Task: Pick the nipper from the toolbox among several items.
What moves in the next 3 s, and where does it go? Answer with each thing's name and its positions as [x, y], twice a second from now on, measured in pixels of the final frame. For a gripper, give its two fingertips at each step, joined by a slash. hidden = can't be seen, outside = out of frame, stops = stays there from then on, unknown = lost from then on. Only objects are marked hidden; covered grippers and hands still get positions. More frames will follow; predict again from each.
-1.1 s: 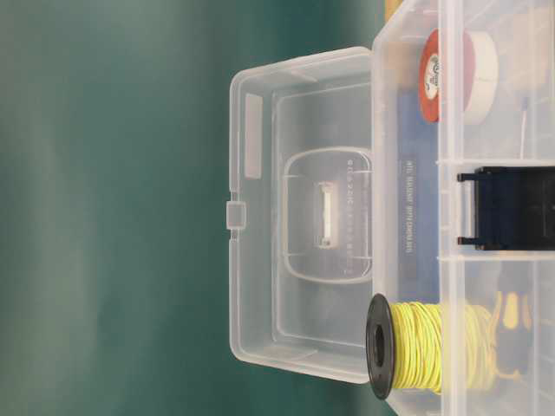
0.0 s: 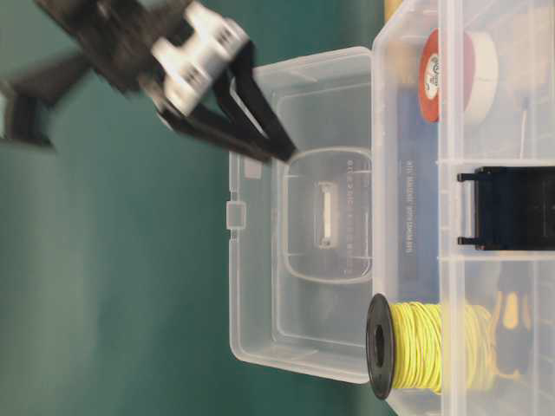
blue-handled long-nose pliers: hidden hidden hidden hidden [289, 184] [539, 186] hidden
black and white robot gripper: [292, 157]/[288, 158] [437, 203]/[430, 203] [487, 218]/[475, 216] [406, 192]/[398, 191] [285, 150]/[278, 152] [533, 142]/[520, 146] outside

